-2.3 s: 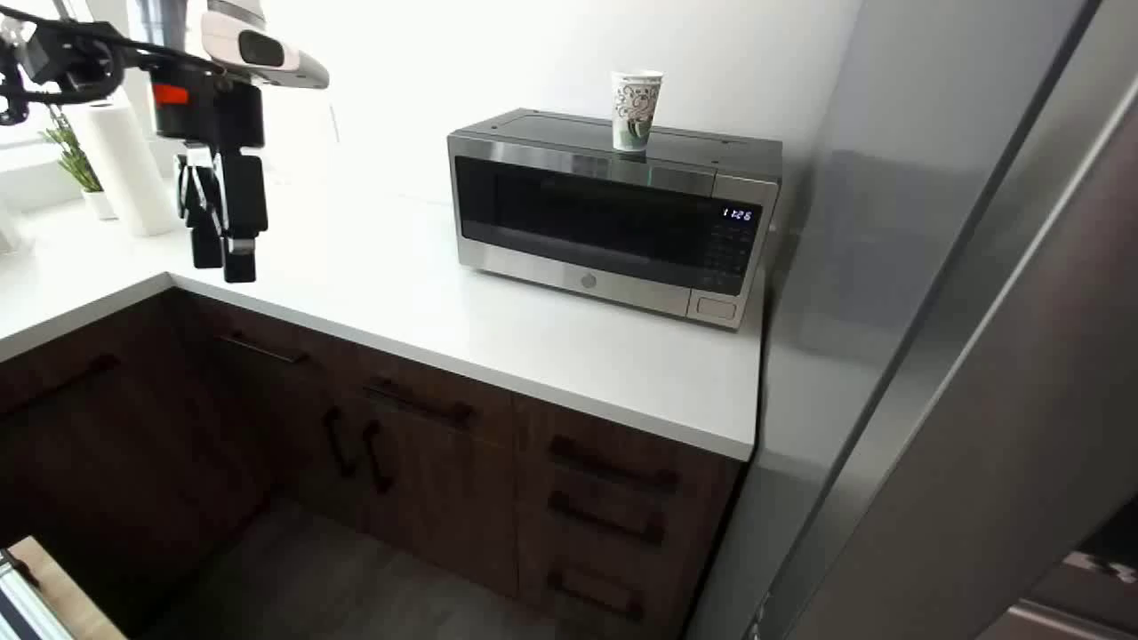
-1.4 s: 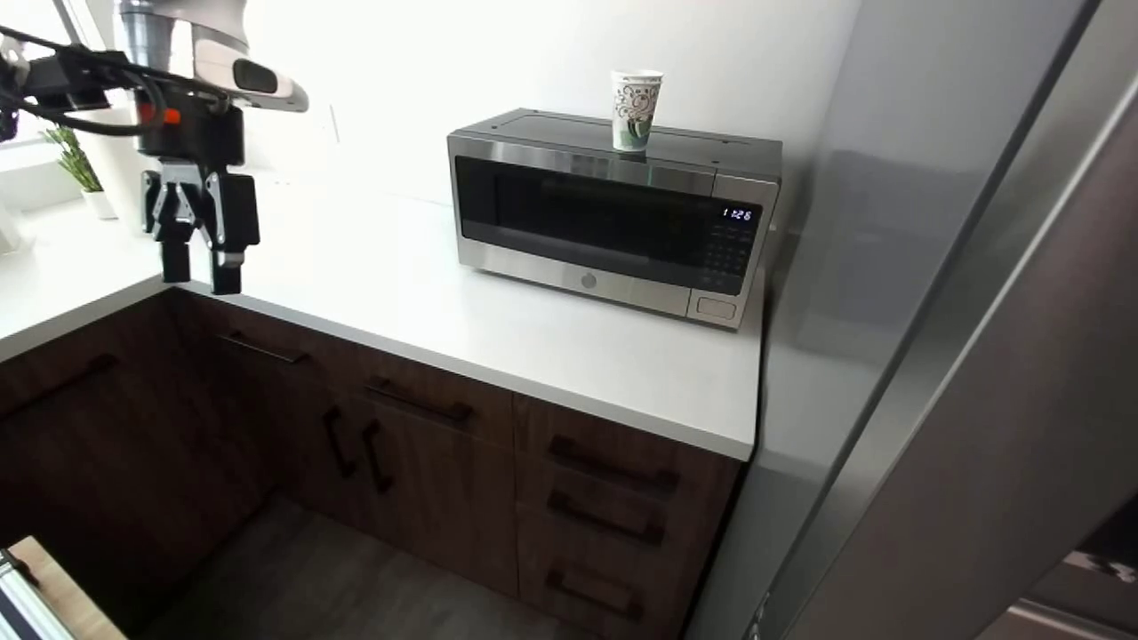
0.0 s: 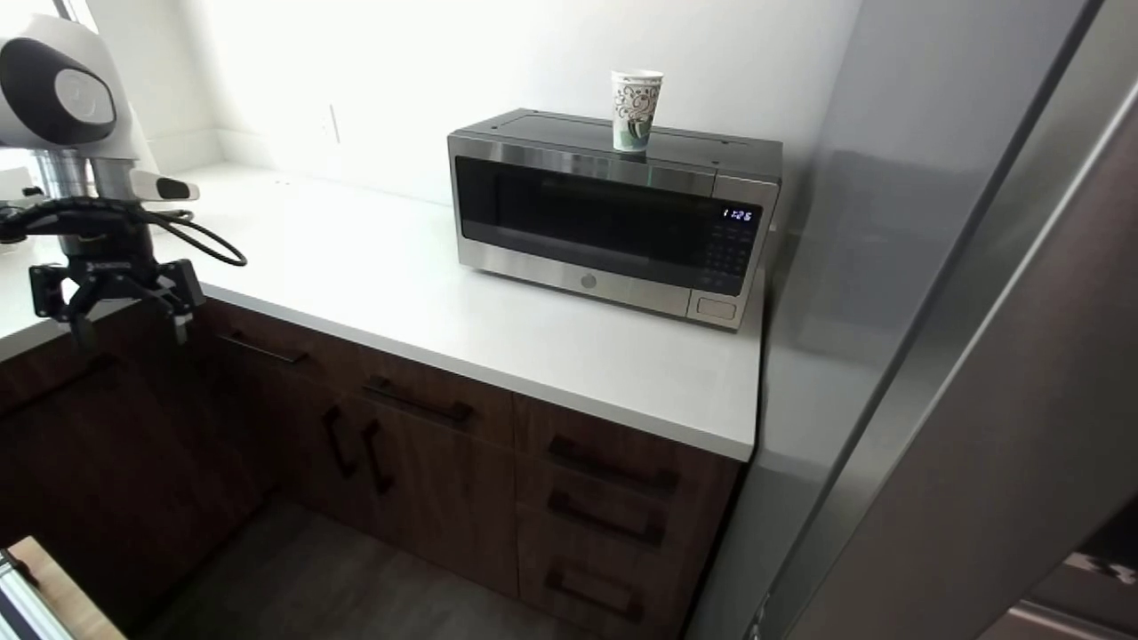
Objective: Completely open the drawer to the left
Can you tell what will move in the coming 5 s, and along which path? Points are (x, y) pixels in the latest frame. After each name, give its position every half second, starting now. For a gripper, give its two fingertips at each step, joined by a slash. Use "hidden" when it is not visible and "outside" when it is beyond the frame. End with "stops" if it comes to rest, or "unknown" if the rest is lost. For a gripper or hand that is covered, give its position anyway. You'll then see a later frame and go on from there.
gripper: (181, 344)/(97, 351) (214, 347)/(137, 363) (228, 348)/(170, 373) (243, 322)/(204, 353) (245, 321)/(207, 352) (245, 319)/(212, 353) (248, 326)/(218, 363) (252, 342)/(225, 381) (254, 339)/(227, 377) (264, 343)/(240, 381) (267, 347)/(247, 386)

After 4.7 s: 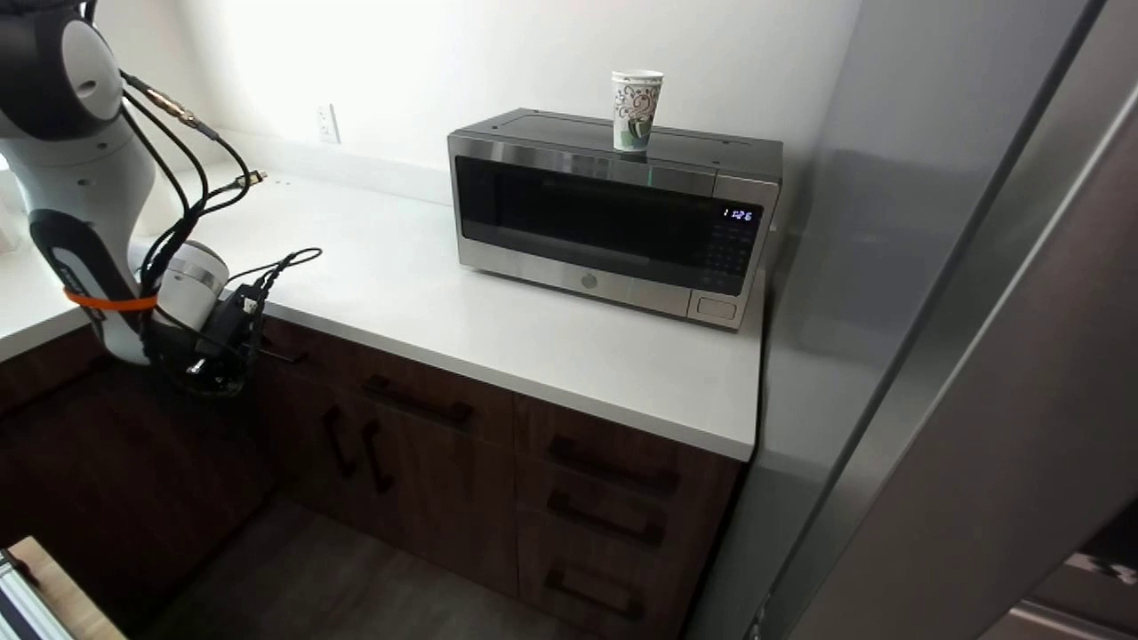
dark wood drawer with white interior: (306, 320) (306, 320) (306, 320) (306, 320) (293, 328) (281, 335) (273, 339) stops
gripper: (267, 344)/(245, 383) (267, 350)/(249, 390) (269, 344)/(253, 384) (279, 353)/(260, 392) (259, 365)/(231, 402) (238, 374)/(202, 409) (233, 376)/(196, 413) (187, 346)/(156, 387) (156, 292)/(124, 333) (183, 267)/(147, 305) (221, 265)/(187, 298)

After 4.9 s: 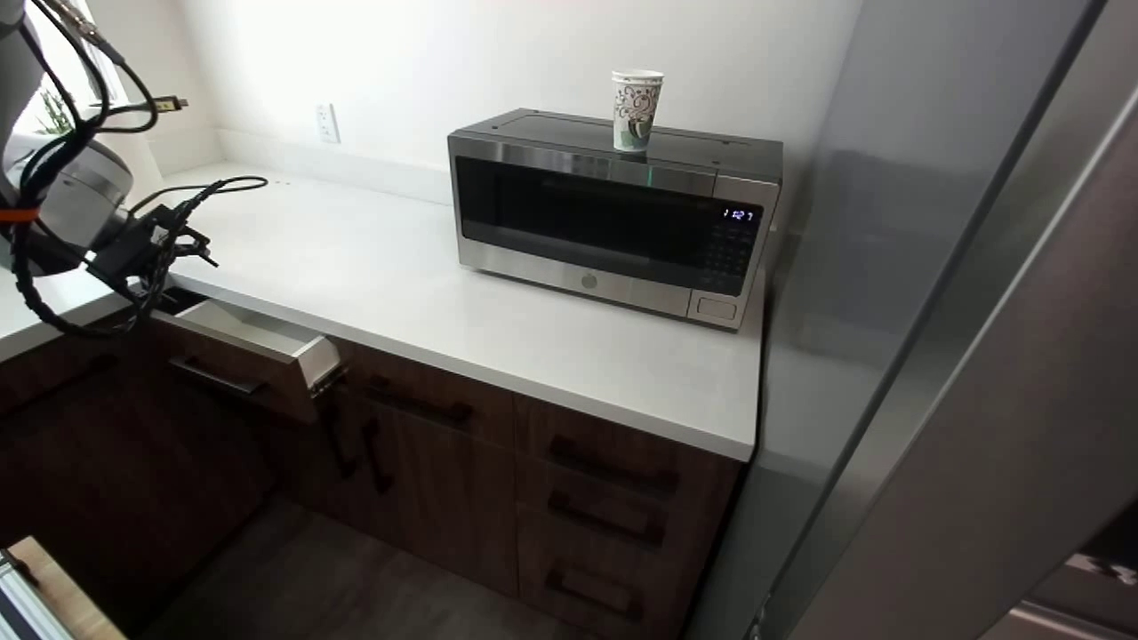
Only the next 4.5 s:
dark wood drawer with white interior: (268, 341) (268, 341) (268, 341) (268, 341) (268, 341) (265, 343) (242, 357) (208, 377) (188, 389) (188, 389)
gripper: (214, 264)/(178, 299) (240, 289)/(224, 303) (242, 310)/(242, 311) (250, 326)/(249, 326) (252, 331)/(252, 332) (242, 334)/(242, 334) (205, 349)/(204, 350) (155, 383)/(155, 384) (130, 386)/(129, 386) (182, 295)/(160, 301)

